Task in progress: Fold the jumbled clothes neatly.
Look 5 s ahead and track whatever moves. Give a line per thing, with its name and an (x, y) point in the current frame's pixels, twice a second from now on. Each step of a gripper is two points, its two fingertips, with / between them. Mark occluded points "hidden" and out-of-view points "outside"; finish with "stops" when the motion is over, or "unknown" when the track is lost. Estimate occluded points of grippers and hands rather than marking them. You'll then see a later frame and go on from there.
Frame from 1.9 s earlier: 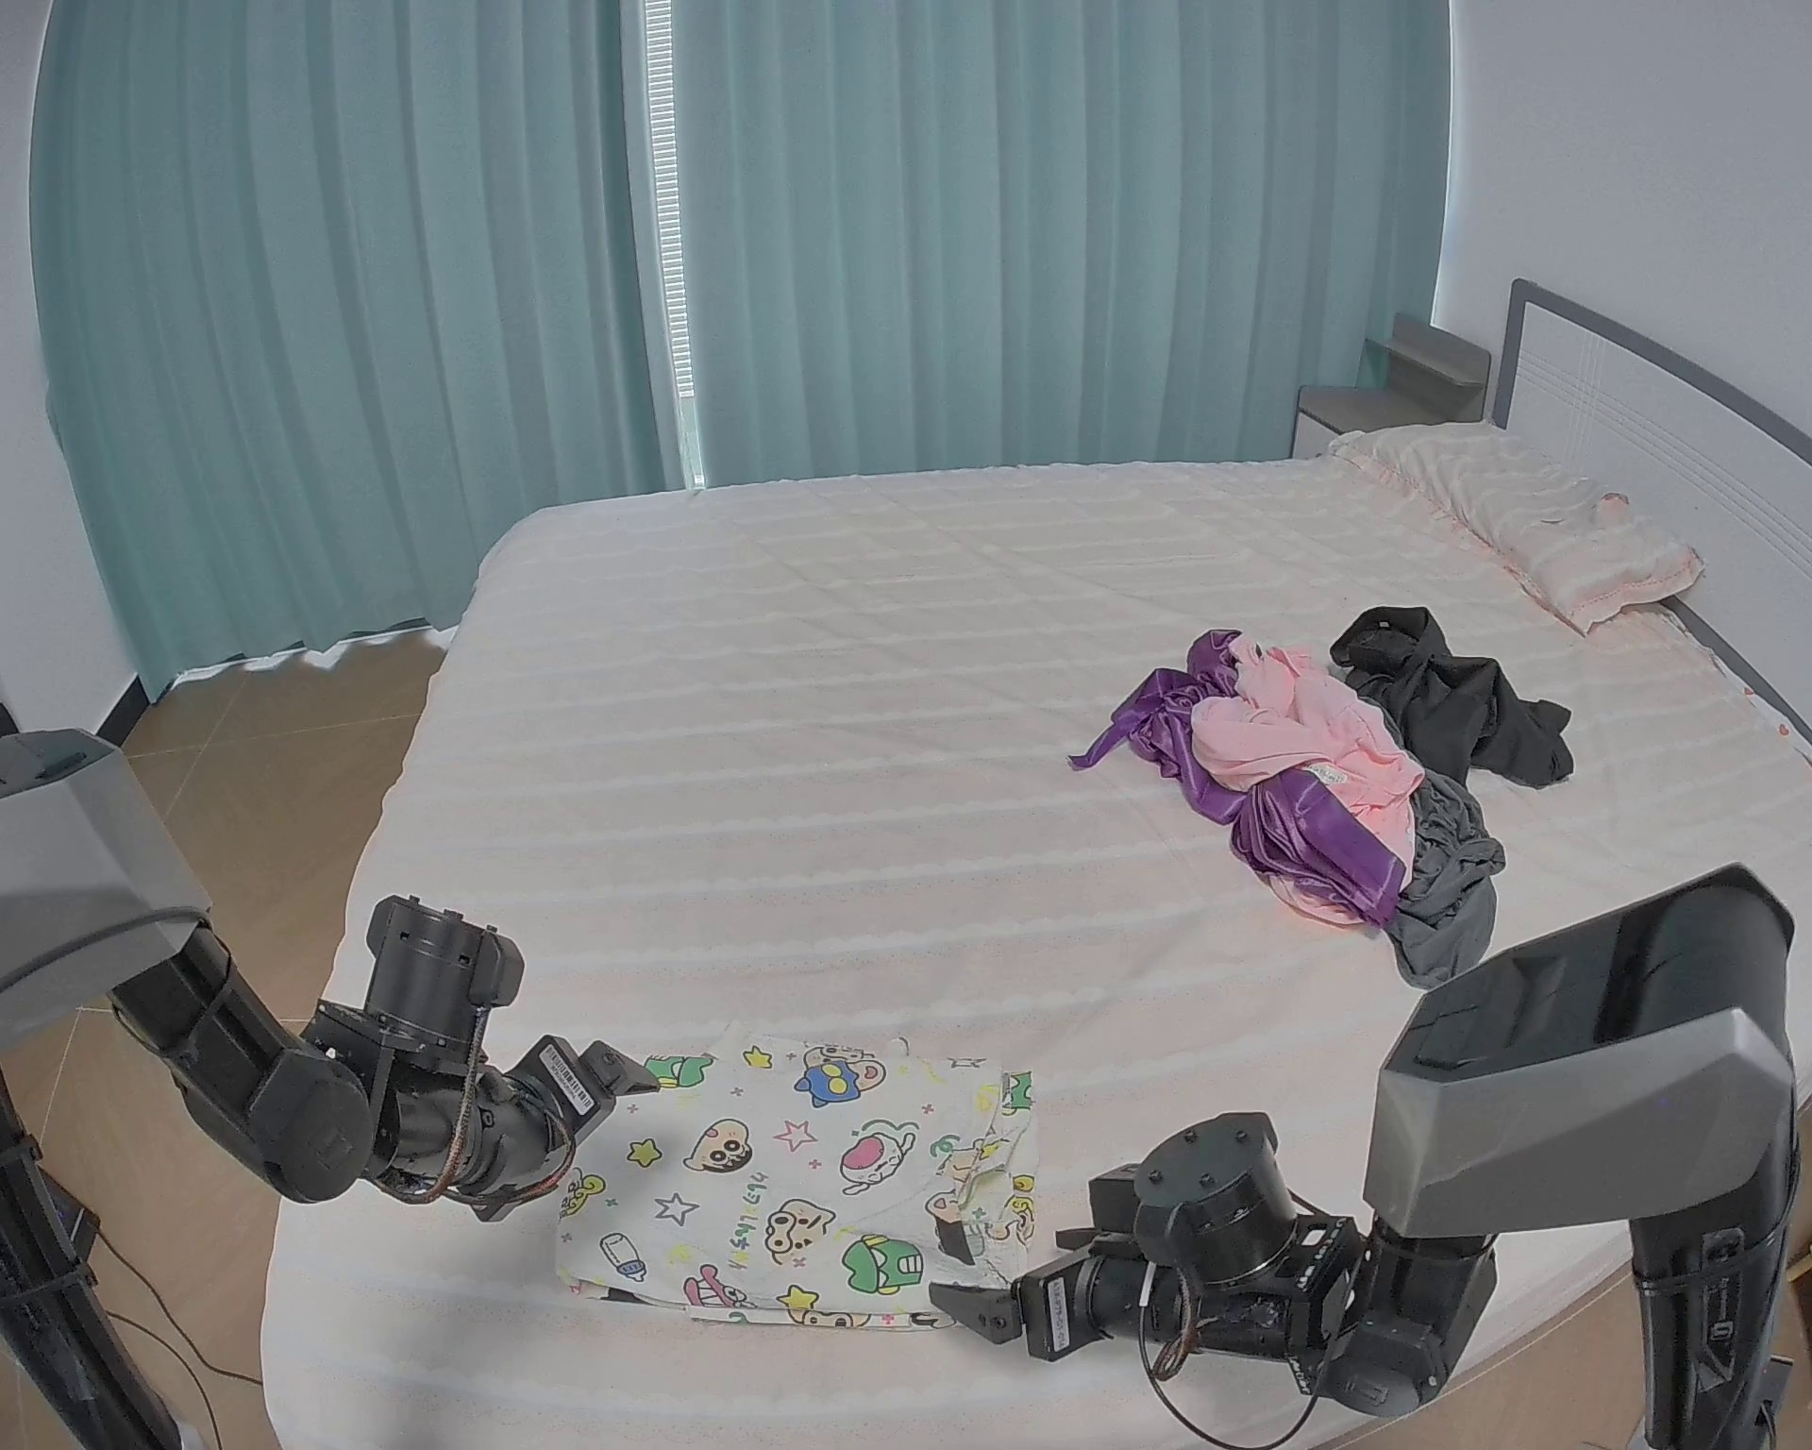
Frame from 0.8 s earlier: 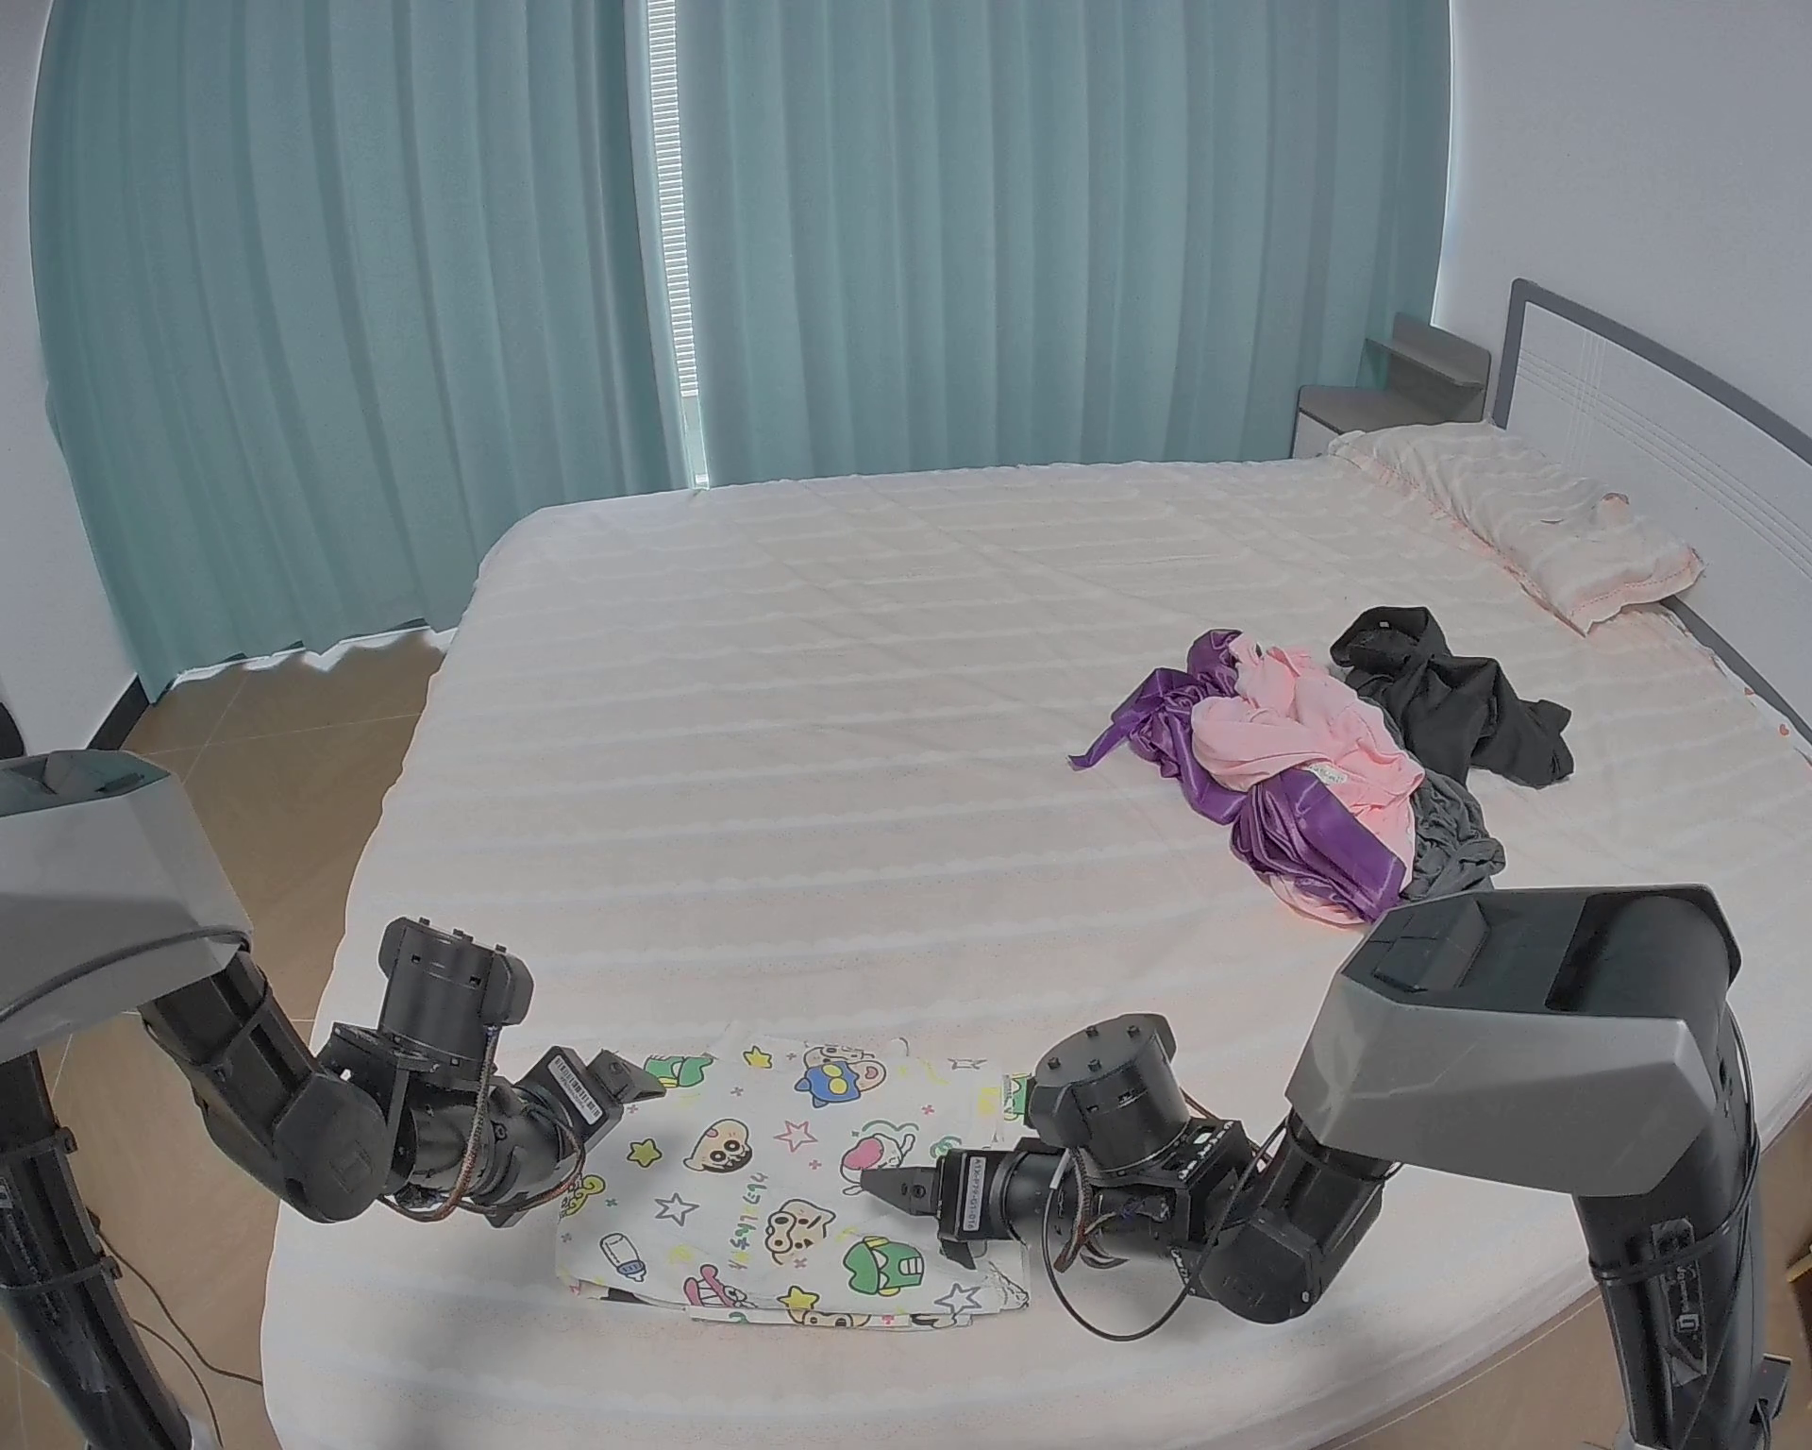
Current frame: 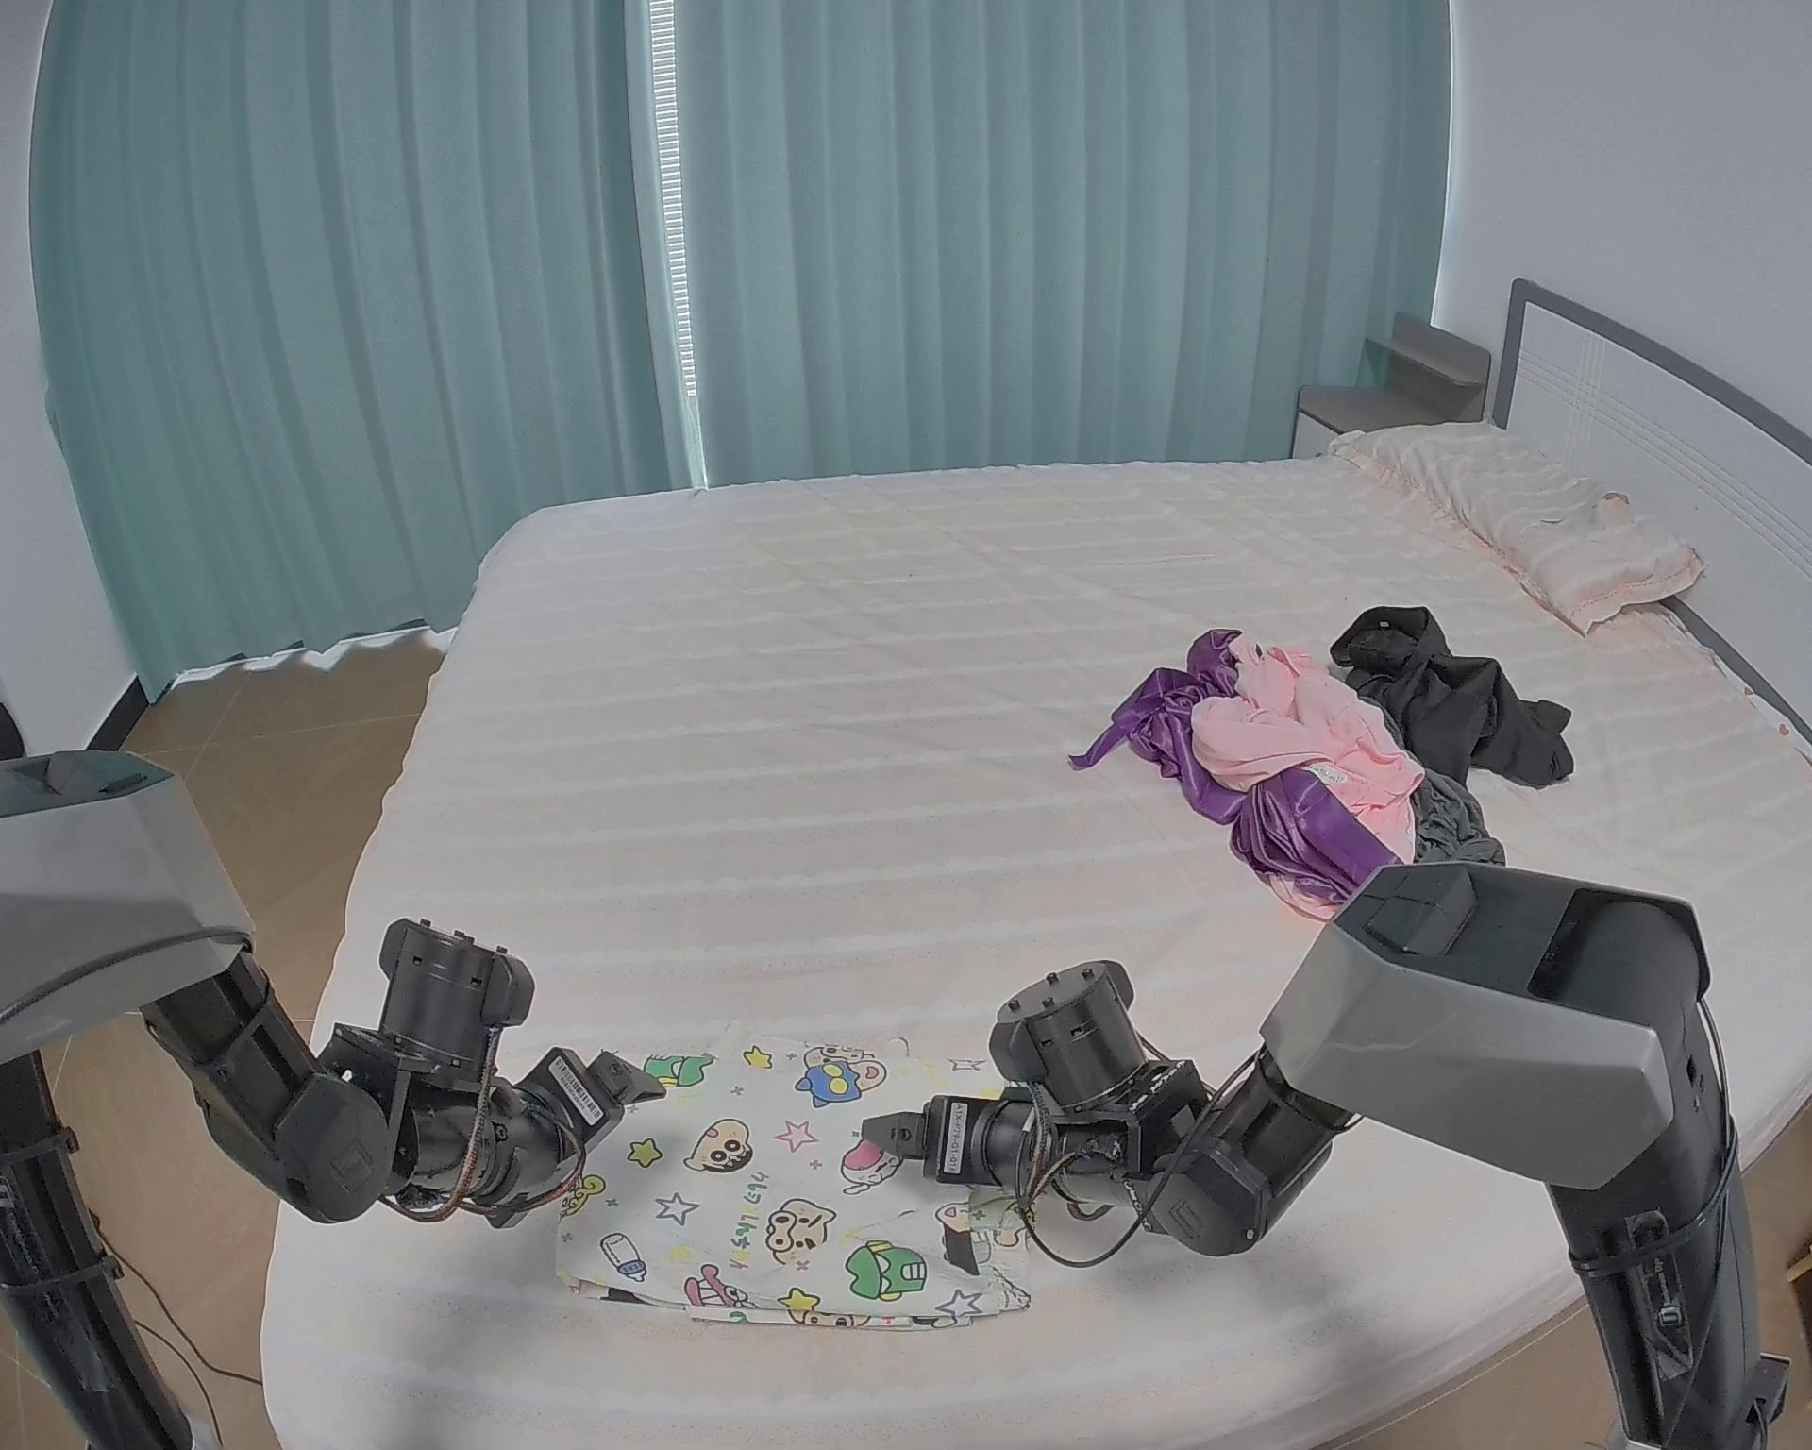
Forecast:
robot's left gripper: (562, 1184)/(655, 1093) (562, 1185)/(655, 1094) (563, 1189)/(656, 1099) (563, 1189)/(657, 1099) (565, 1191)/(659, 1102) (546, 1148)/(658, 1098) (576, 1169)/(692, 1137) (604, 1149)/(720, 1117) (645, 1142)/(682, 1133) (662, 1128)/(671, 1126) (666, 1121)/(674, 1118)
robot's right gripper: (873, 1119)/(994, 1131) (947, 1123)/(955, 1124) (986, 1088)/(991, 1089) (999, 1036)/(1002, 1037) (986, 1027)/(1048, 1041) (950, 1144)/(1074, 1148) (923, 1187)/(1050, 1177) (901, 1176)/(1030, 1164) (946, 1171)/(953, 1171) (945, 1159)/(952, 1159) (943, 1148)/(950, 1148)

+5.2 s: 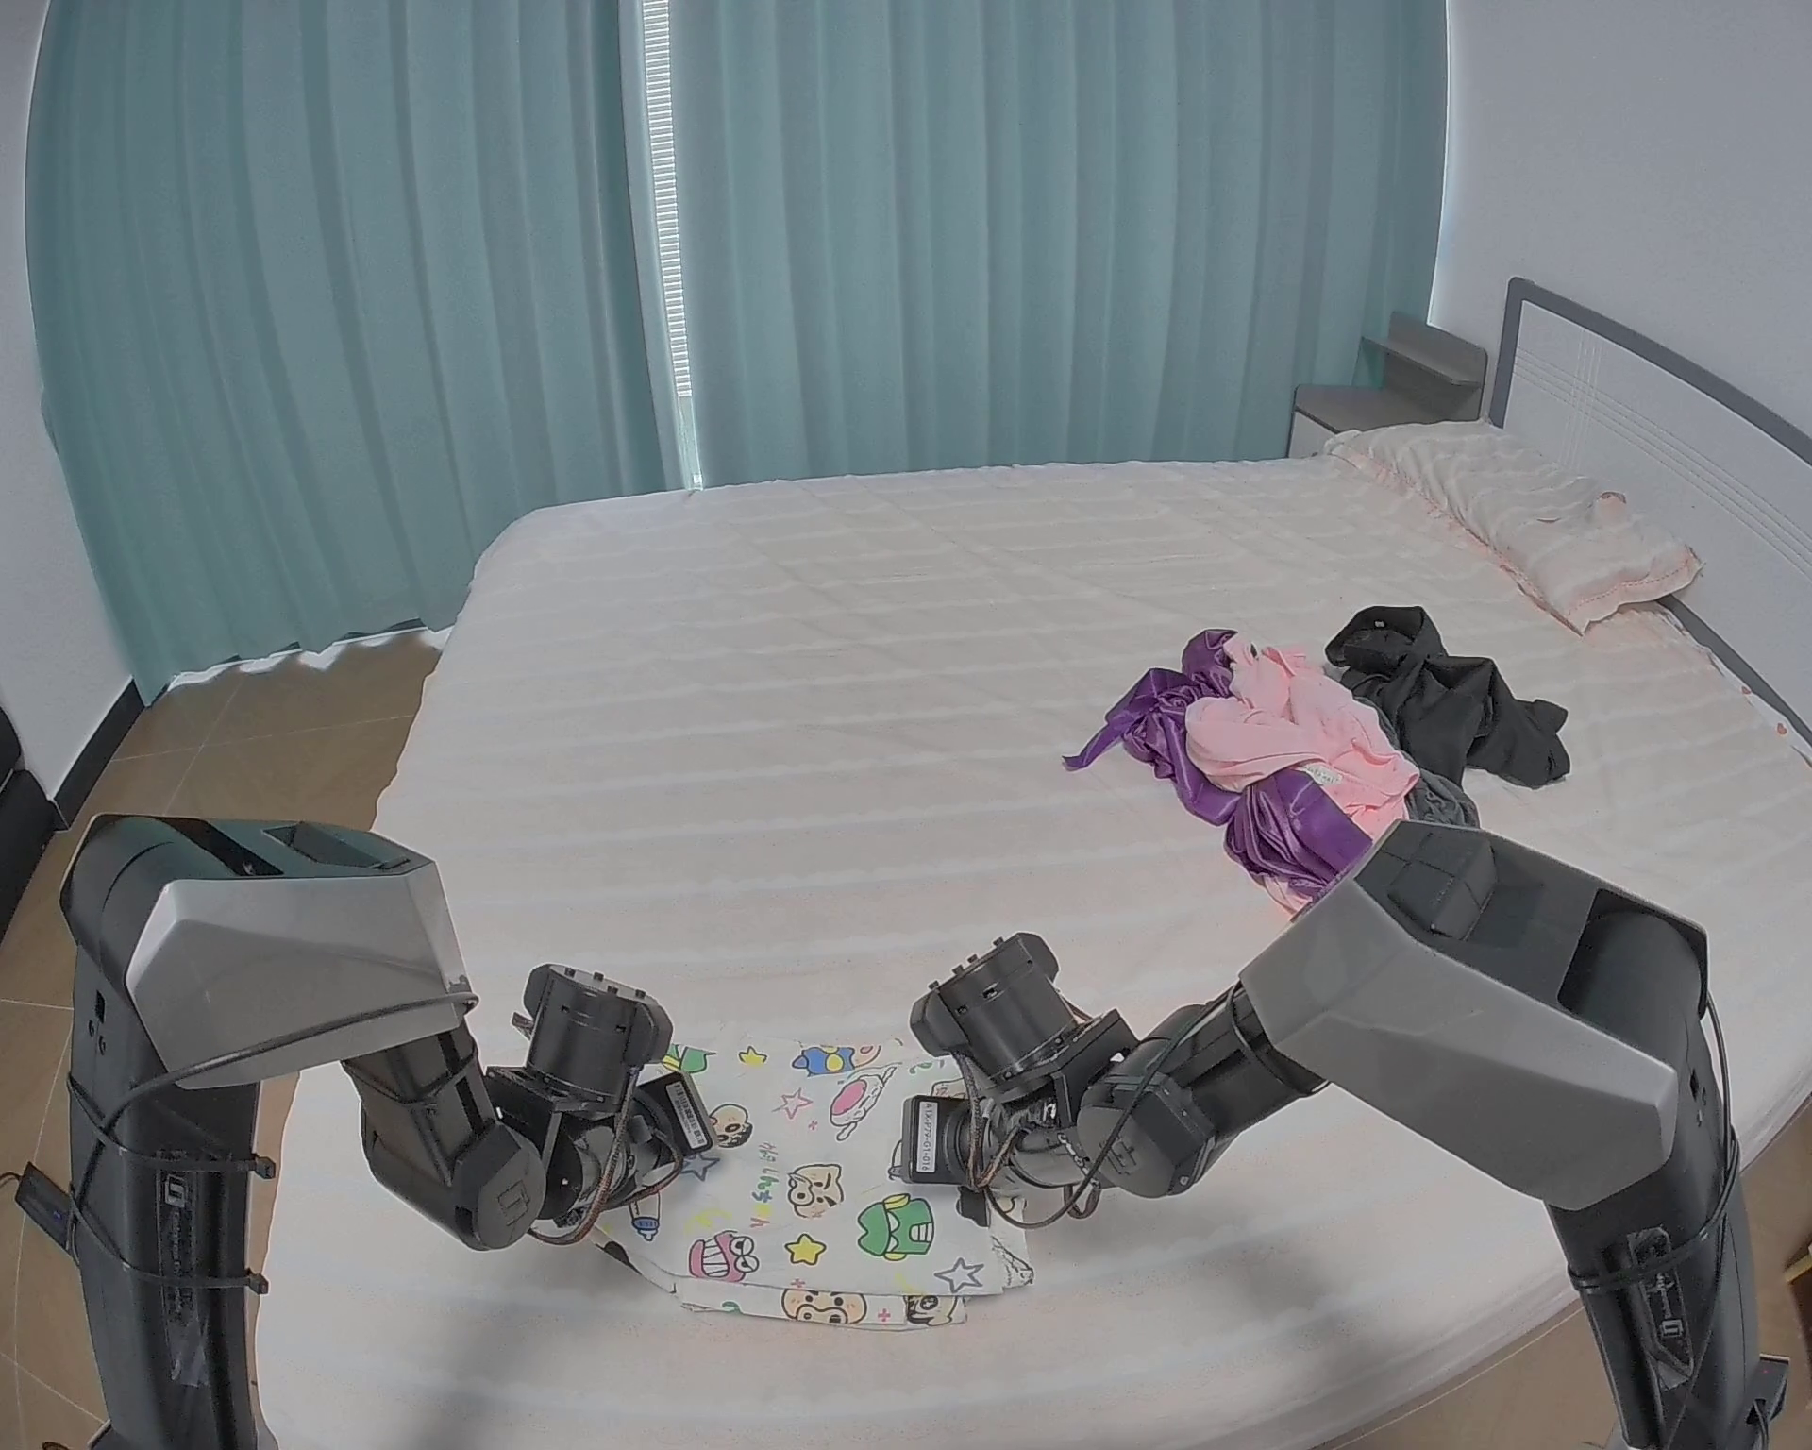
robot's left gripper: (667, 1118)/(675, 1115) (658, 1098)/(666, 1095) (652, 1096)/(660, 1093) (642, 1106)/(651, 1103) (555, 1181)/(672, 1140) (535, 1137)/(633, 1071) (515, 1090)/(600, 1010) (517, 1096)/(602, 1018) stops
robot's right gripper: (943, 1145)/(950, 1145) (948, 1140)/(956, 1141) (947, 1135)/(954, 1136) (946, 1137)/(954, 1138) (912, 1171)/(1046, 1174) (922, 1229)/(1054, 1207) (932, 1282)/(1002, 1262) (1007, 1300)/(1012, 1298) (947, 1277)/(1075, 1234) (919, 1087)/(1047, 1085) (887, 1110)/(1010, 1110)

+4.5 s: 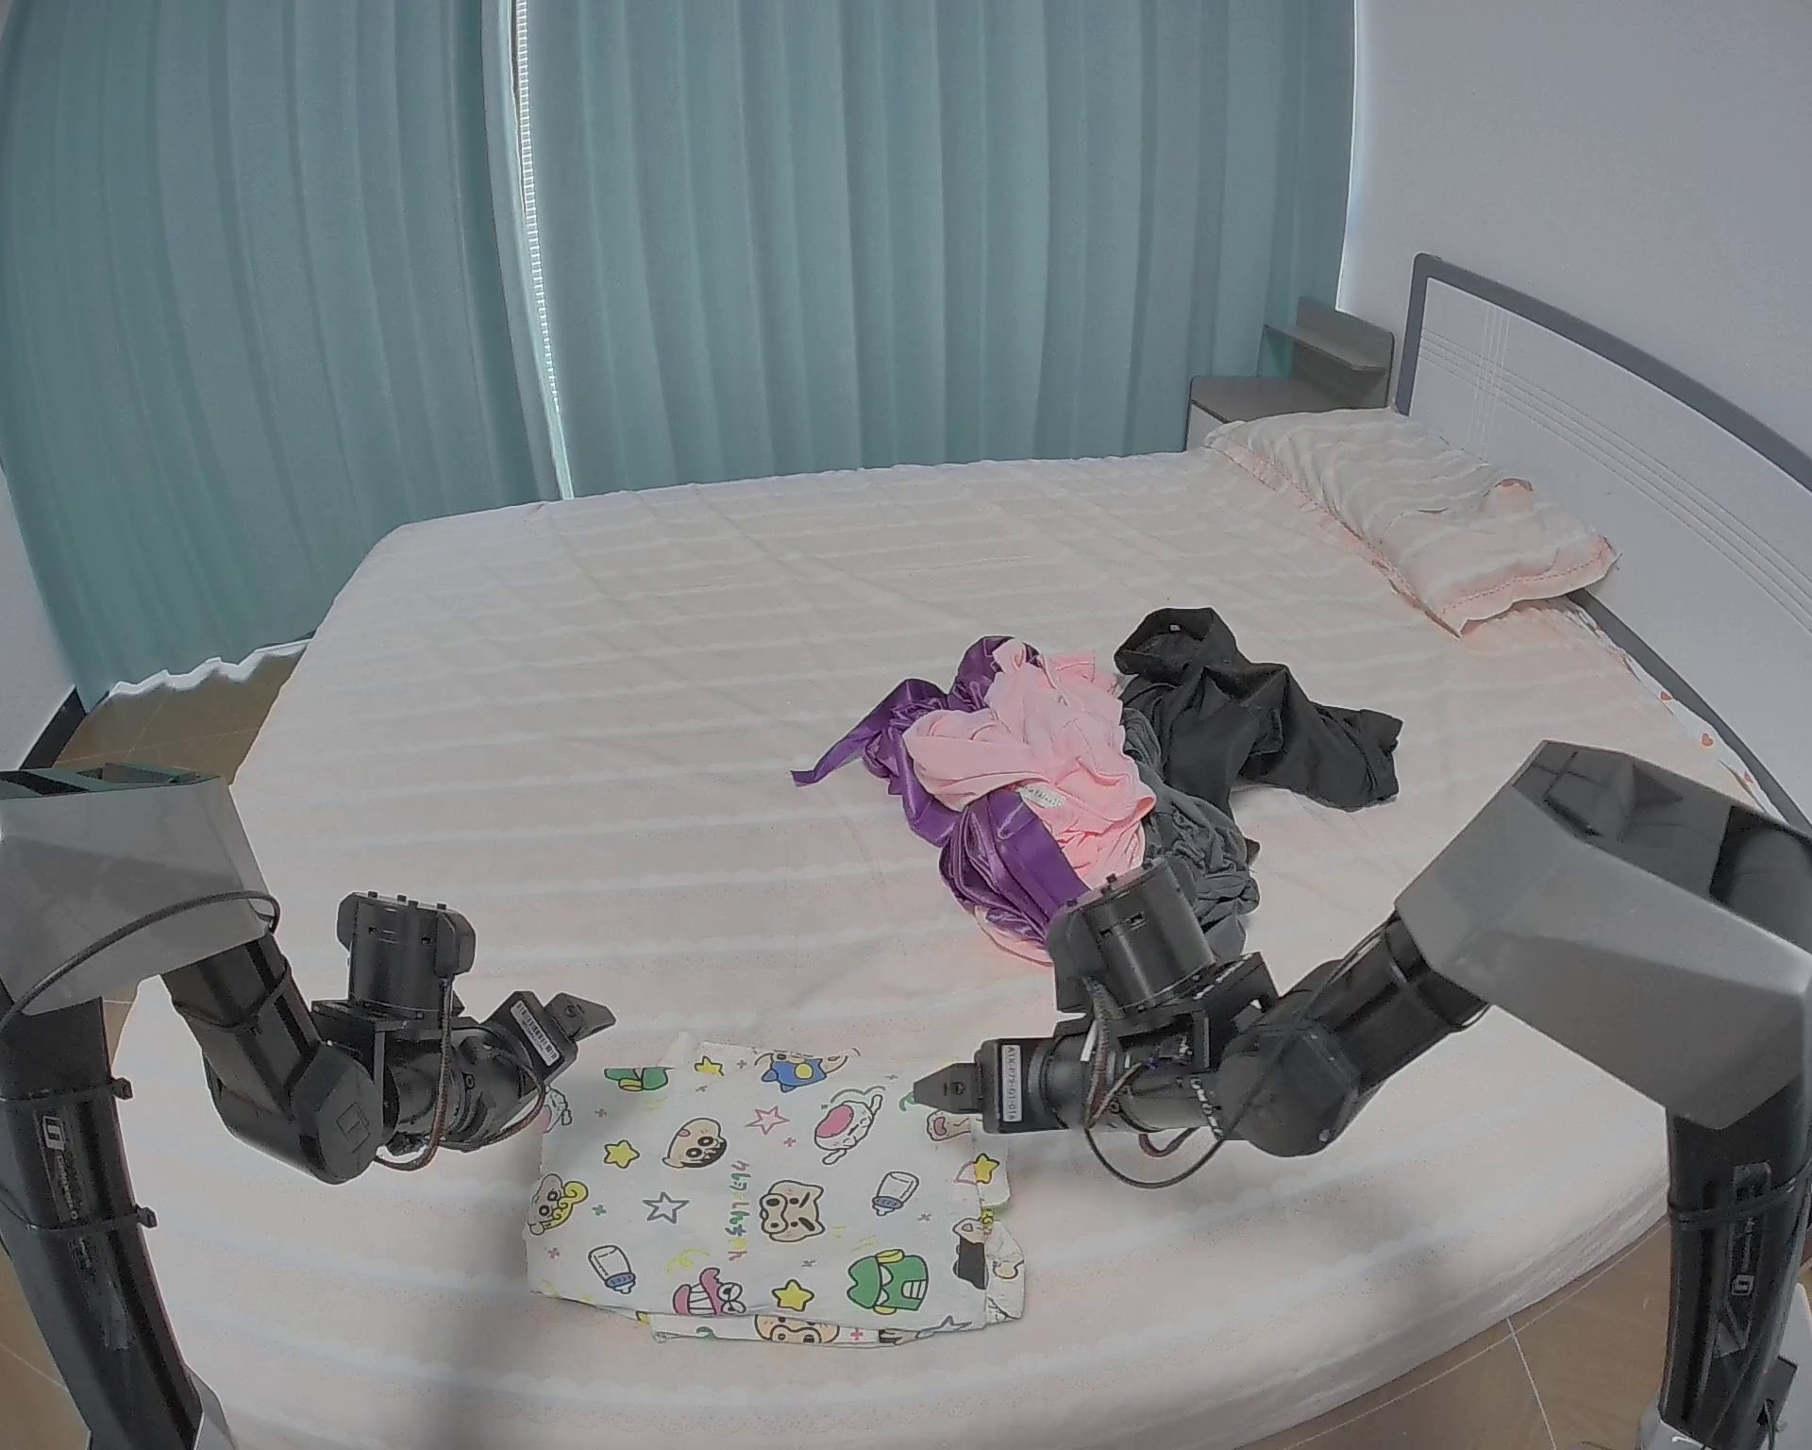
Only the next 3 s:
robot's left gripper: (522, 1099)/(607, 1021) (526, 1099)/(610, 1021) (527, 1105)/(612, 1028) (520, 1103)/(605, 1026) (411, 982)/(495, 889) (148, 873)/(248, 783) outside/(18, 948)
robot's right gripper: (919, 1087)/(1047, 1085) (887, 1110)/(1010, 1110) (971, 1083)/(977, 1083) (930, 1051)/(1034, 1059) (1055, 934)/(1188, 958) (1378, 825)/(1510, 850) (1723, 964)/outside

